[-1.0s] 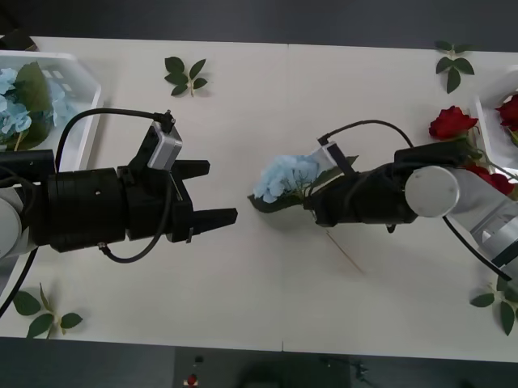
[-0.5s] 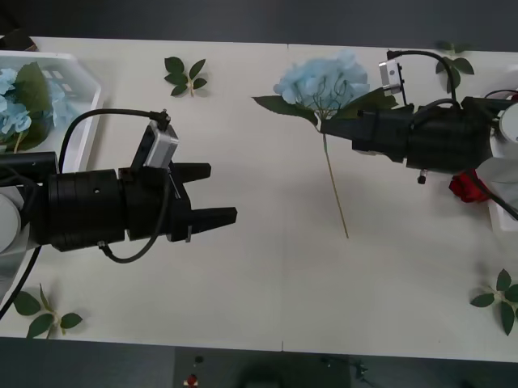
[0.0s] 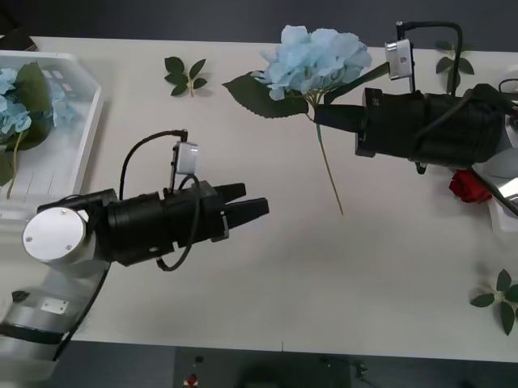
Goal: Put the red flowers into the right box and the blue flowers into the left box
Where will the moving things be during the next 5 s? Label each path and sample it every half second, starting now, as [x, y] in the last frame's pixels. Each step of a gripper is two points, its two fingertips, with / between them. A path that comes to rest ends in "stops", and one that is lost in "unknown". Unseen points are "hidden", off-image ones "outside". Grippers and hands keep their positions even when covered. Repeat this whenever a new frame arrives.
blue hydrangea flower: [310, 89] [294, 84] [289, 86] [267, 79] [210, 58] [24, 53] hidden hidden hidden hidden hidden
robot's left gripper: [268, 202]/[249, 188] [323, 204]/[293, 175] [333, 198]/[323, 189] [327, 189]/[326, 189] [267, 170]/[267, 170] [72, 130]/[72, 130] outside outside [66, 116]/[32, 106] [199, 189]/[169, 146] [232, 214]/[207, 169]
robot's right gripper: [314, 112]/[314, 112] [294, 112]/[295, 112] [293, 115]/[293, 115] [292, 114]/[292, 114] [289, 123]/[289, 105] [290, 121]/[290, 101] [328, 102]/[337, 99] [408, 126]/[417, 118] [429, 174]/[429, 141] [446, 180]/[439, 133] [445, 180]/[438, 131]

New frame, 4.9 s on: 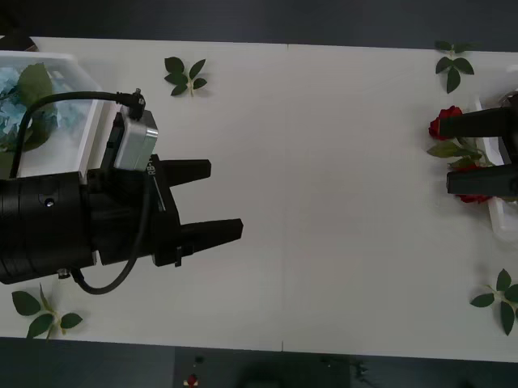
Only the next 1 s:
robot's left gripper: [237, 225]/[210, 172] [210, 189]/[195, 157] [221, 207]/[210, 150]

